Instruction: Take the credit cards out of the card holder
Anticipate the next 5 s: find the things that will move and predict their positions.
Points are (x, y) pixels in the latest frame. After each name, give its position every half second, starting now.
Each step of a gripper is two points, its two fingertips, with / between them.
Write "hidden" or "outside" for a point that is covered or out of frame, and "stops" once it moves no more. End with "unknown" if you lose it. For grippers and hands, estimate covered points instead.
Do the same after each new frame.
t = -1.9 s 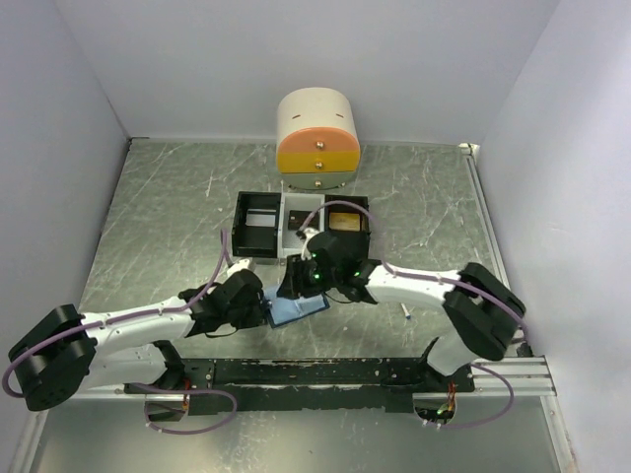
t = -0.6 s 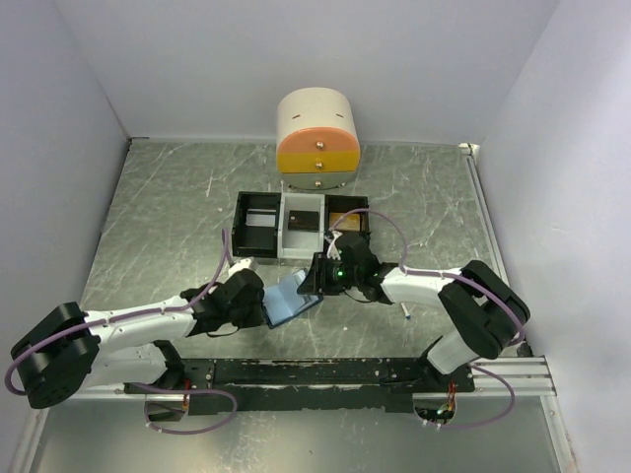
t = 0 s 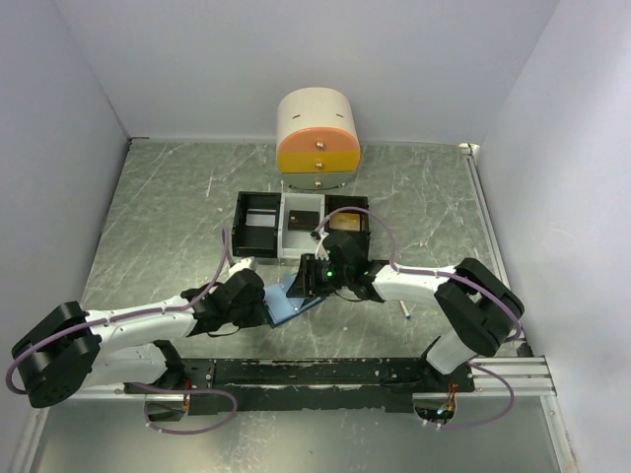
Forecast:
robot's left gripper: (266, 318)/(269, 318) (265, 317)/(270, 316) (266, 315)/(277, 314) (267, 315)/(274, 314) (258, 314)/(268, 311) (261, 314)/(274, 312) (261, 312)/(274, 310) (260, 310)/(269, 308) (254, 308)/(265, 306) (261, 304)/(275, 302) (264, 301)/(278, 299)

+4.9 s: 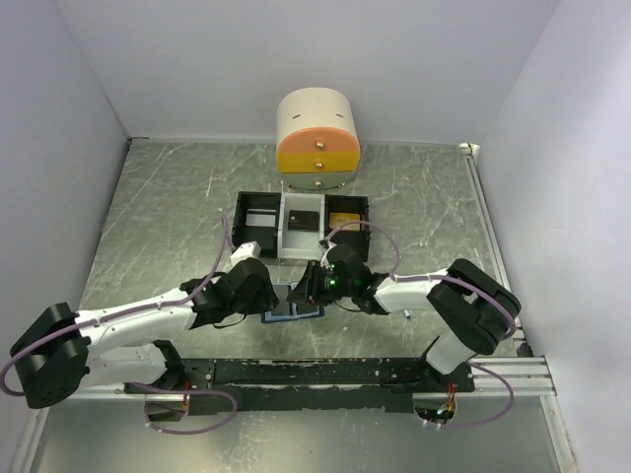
robot's left gripper: (264, 303)/(278, 301) (263, 309)/(275, 307) (265, 310)/(273, 309) (266, 310)/(273, 310) (266, 310)/(273, 310) (266, 311)/(274, 310) (283, 300)/(294, 300) (279, 305)/(287, 305) (274, 307)/(281, 306) stops

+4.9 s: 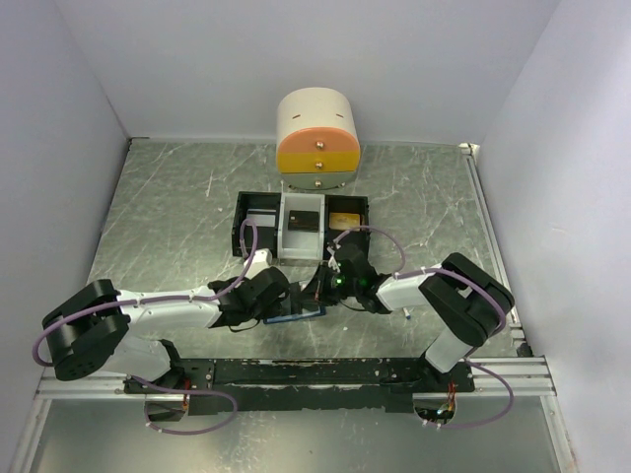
black credit card: (290, 299) (292, 299) (293, 299) (296, 294) (298, 284) (296, 274) hidden hidden hidden hidden hidden
robot's left gripper: (275, 307)/(280, 307) (277, 307)/(282, 306) (277, 307)/(282, 306) (276, 307)/(282, 306) (262, 304)/(284, 302) (232, 262)/(260, 258) (171, 248)/(203, 239) (164, 248)/(197, 238) stops
robot's right gripper: (297, 298)/(298, 299) (293, 297)/(296, 298) (292, 297)/(293, 297) (297, 295)/(298, 295) (299, 283)/(300, 283) (296, 273)/(297, 273) (301, 263)/(302, 262) (298, 241)/(299, 240) (295, 219)/(296, 218) (301, 226)/(301, 225) (302, 219)/(303, 218)

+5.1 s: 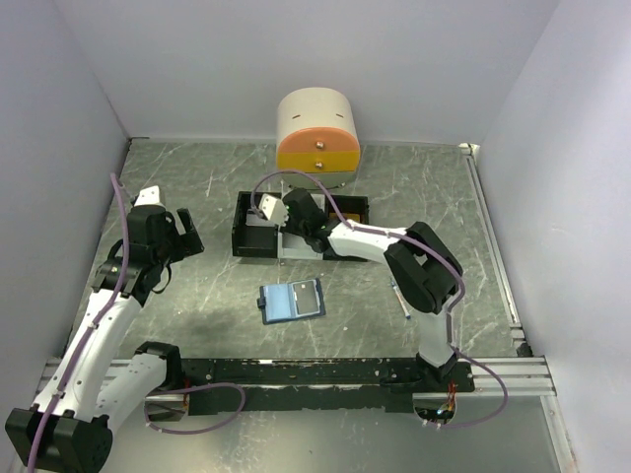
robot's left gripper: (164, 248)/(197, 238) (165, 248)/(197, 239) (166, 248)/(198, 239) (169, 249)/(200, 241) (170, 249)/(201, 241) (170, 249)/(201, 241) (171, 248)/(202, 241) (177, 246)/(208, 241) (251, 270)/(269, 271) (284, 300)/(302, 299) (288, 301)/(302, 298)
robot's right gripper: (304, 218)/(304, 217) (304, 219)/(305, 217) (305, 219)/(306, 213) (308, 222)/(310, 211) (306, 225)/(309, 213) (302, 224)/(307, 212) (314, 202)/(343, 187) (315, 247)/(344, 239) (310, 277)/(326, 278) (312, 294)/(318, 294) (313, 294)/(320, 295)

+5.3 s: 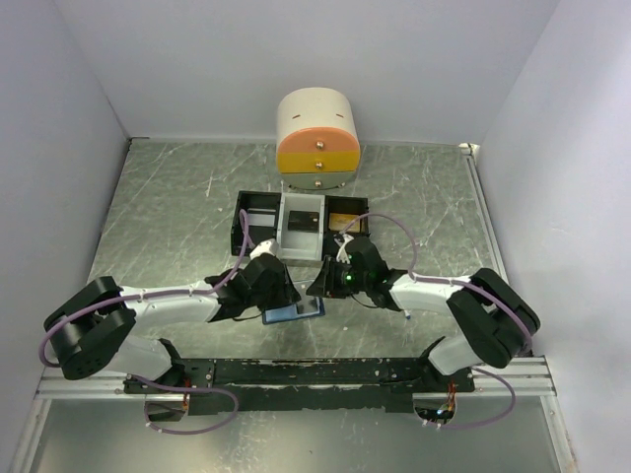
black credit card: (306, 298) (305, 298) (305, 298) (304, 298) (302, 298) (300, 299) (299, 299) (297, 299) (295, 300) stops
robot's left gripper: (289, 299)/(300, 297) (291, 301)/(301, 299) (294, 303)/(298, 302) (297, 302)/(297, 302) (293, 303)/(293, 303) (292, 304)/(292, 304) (291, 303)/(292, 303) (290, 305)/(290, 304) (288, 304)/(288, 304) stops
robot's right gripper: (307, 292)/(313, 292) (309, 294)/(314, 295) (309, 295)/(314, 296) (307, 295)/(313, 296) (309, 295)/(314, 296) (306, 296)/(312, 297) (305, 295)/(311, 296) (304, 295)/(310, 295) (304, 295)/(309, 295) (304, 295)/(310, 296) (294, 295)/(300, 295)

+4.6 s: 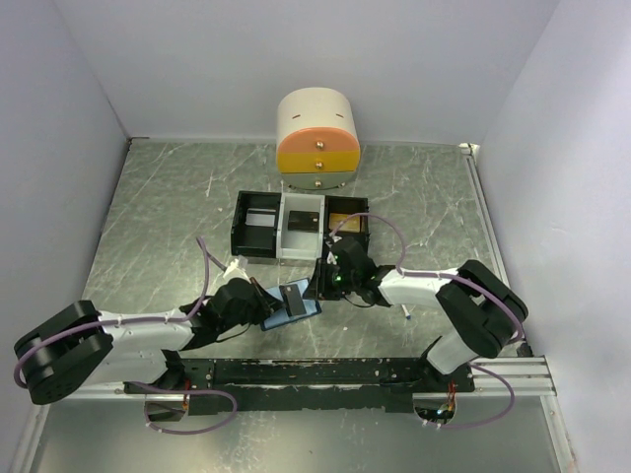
black credit card: (293, 301) (292, 302) (291, 302) (285, 301) (285, 301) (285, 301) (281, 299) (277, 298) (279, 294) (282, 292) (287, 285)
robot's right gripper: (303, 296)/(309, 296) (296, 298)/(303, 298) (295, 298)/(302, 299) (296, 298)/(302, 299) (292, 295)/(299, 295) (290, 300)/(297, 300) (293, 299)/(300, 299) (291, 286)/(303, 286) (295, 284)/(306, 283) (293, 288)/(299, 284) (294, 289)/(298, 282)

